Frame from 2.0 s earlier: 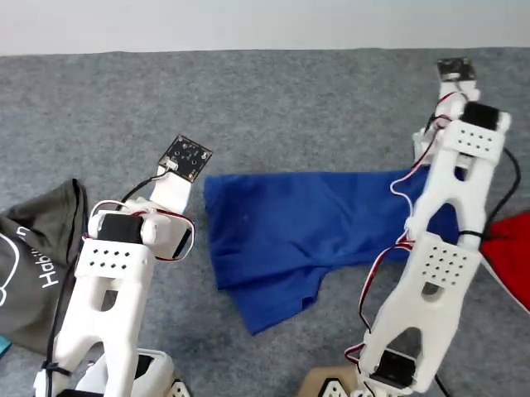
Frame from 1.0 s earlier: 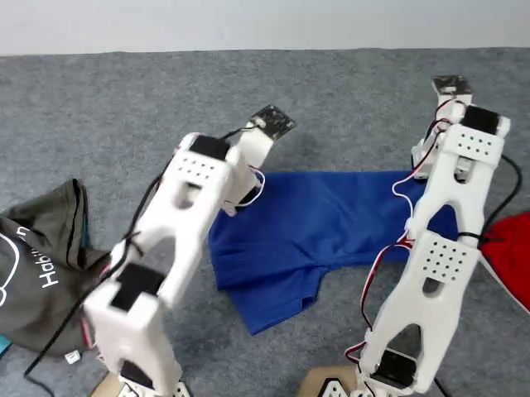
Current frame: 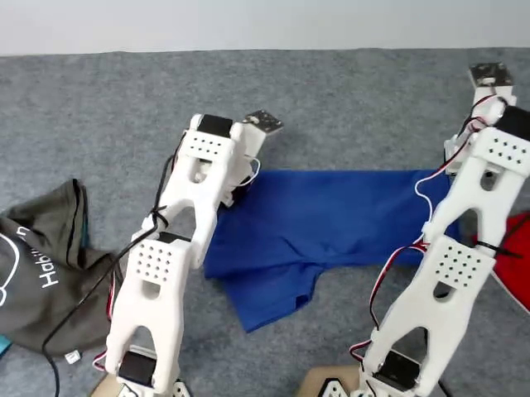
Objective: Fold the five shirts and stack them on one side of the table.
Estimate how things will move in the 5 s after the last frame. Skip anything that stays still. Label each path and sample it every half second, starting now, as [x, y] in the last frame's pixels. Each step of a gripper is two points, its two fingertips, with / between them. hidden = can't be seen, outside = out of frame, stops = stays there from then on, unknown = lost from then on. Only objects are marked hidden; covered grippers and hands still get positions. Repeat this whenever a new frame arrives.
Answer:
left gripper: [212, 208]/[219, 212] [227, 198]/[234, 202] [217, 192]/[223, 196] [209, 188]/[215, 192] [209, 188]/[215, 192] [208, 189]/[215, 193] [207, 195]/[214, 199] stops
right gripper: [455, 183]/[462, 184] [446, 204]/[453, 206] [437, 227]/[445, 228] [432, 246]/[439, 246] [436, 246]/[443, 246] [438, 247]/[445, 247] [446, 252]/[453, 252] [447, 248]/[454, 248] [450, 245]/[458, 245] [453, 250]/[461, 250] [458, 252]/[465, 252]

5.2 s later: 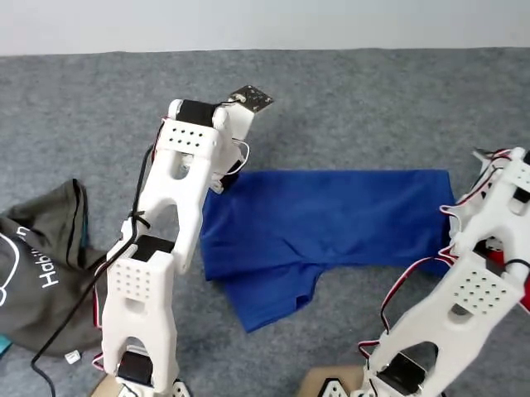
right gripper: [460, 253]/[467, 253] [457, 259]/[465, 259] [460, 254]/[467, 254] [460, 252]/[468, 252] [464, 248]/[472, 248] [467, 248]/[475, 248] [460, 260]/[468, 260] [456, 260]/[463, 260] [460, 257]/[467, 257] [466, 254]/[473, 254] [472, 250]/[479, 250]

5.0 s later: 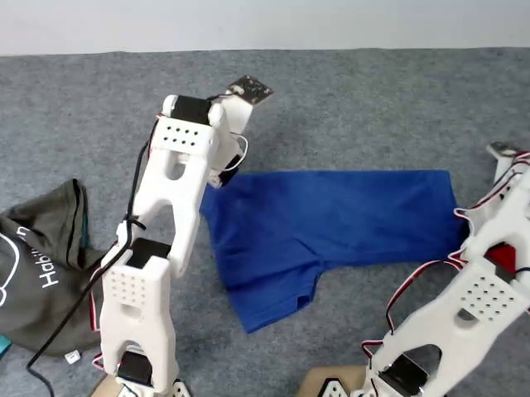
left gripper: [206, 189]/[213, 193] [202, 181]/[208, 185] [197, 174]/[204, 177] [65, 175]/[73, 174] [29, 202]/[37, 200] [21, 208]/[29, 205] [21, 208]/[29, 205] [21, 208]/[29, 205] [22, 208]/[30, 205] [27, 208]/[36, 206] [33, 209]/[41, 207]
right gripper: [472, 250]/[479, 250] [468, 237]/[475, 237] [464, 223]/[471, 223] [351, 221]/[358, 217] [277, 259]/[283, 254] [273, 260]/[278, 255] [282, 261]/[287, 256] [284, 262]/[289, 257] [286, 259]/[291, 254] [294, 242]/[299, 237] [302, 226]/[308, 221]

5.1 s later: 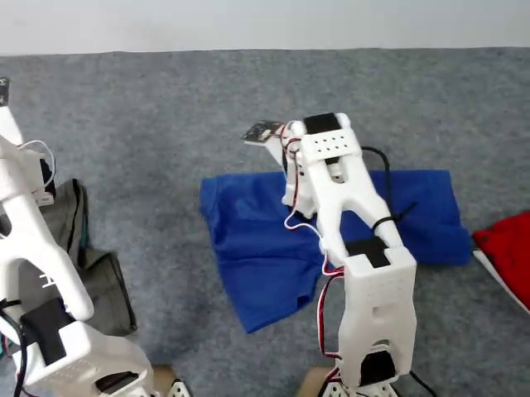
right gripper: [304, 222]/[310, 218] [265, 213]/[270, 208] [239, 241]/[244, 237] [236, 244]/[241, 239] [235, 226]/[240, 221] [243, 225]/[248, 220] [228, 216]/[233, 211] [223, 214]/[228, 209] [221, 213]/[226, 209] [226, 222]/[231, 217] [230, 227]/[235, 222]

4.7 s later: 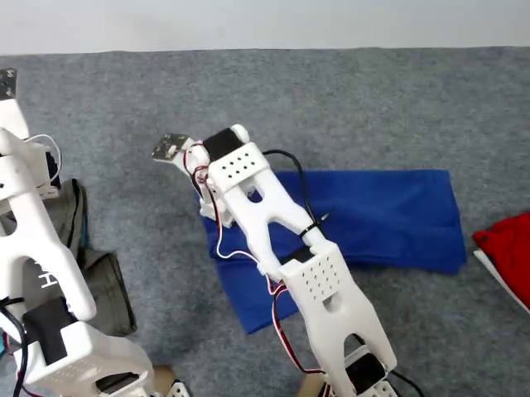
left gripper: [40, 203]/[48, 200] [40, 203]/[48, 200] [40, 203]/[48, 200] [40, 203]/[48, 200] [40, 203]/[48, 200] [32, 205]/[40, 202] [22, 208]/[30, 205] [23, 210]/[32, 207] stops
right gripper: [229, 227]/[234, 222] [230, 227]/[235, 222] [238, 216]/[242, 211] [243, 206]/[248, 201] [248, 197]/[253, 192] [263, 237]/[267, 231] [280, 289]/[283, 283] [279, 304]/[281, 298] [277, 319]/[278, 313] [277, 319]/[278, 313] [277, 287]/[278, 281]

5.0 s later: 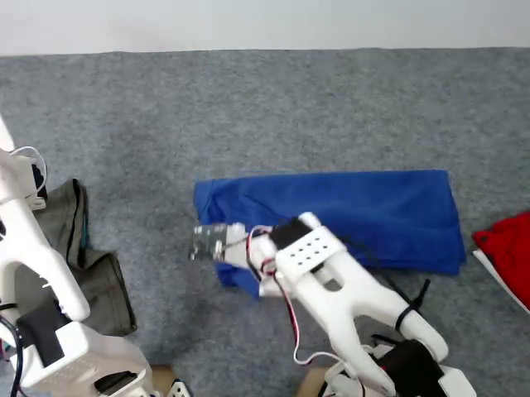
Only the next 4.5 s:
blue shirt: [325, 226] [327, 224] [330, 221] [332, 220] stops
left gripper: [26, 213]/[34, 210] [26, 213]/[34, 210] [26, 213]/[34, 210] [26, 213]/[34, 210] [26, 213]/[34, 210] [26, 213]/[34, 210] [26, 213]/[34, 210] [27, 222]/[35, 219] [22, 225]/[30, 222] [22, 226]/[30, 223]
right gripper: [277, 287]/[278, 281] [284, 261]/[286, 256] [290, 235]/[294, 230] [295, 225]/[300, 220] [298, 237]/[303, 232] [304, 217]/[309, 212] [278, 224]/[283, 219] [306, 205]/[312, 201] [402, 201]/[409, 200] [415, 203]/[422, 203]

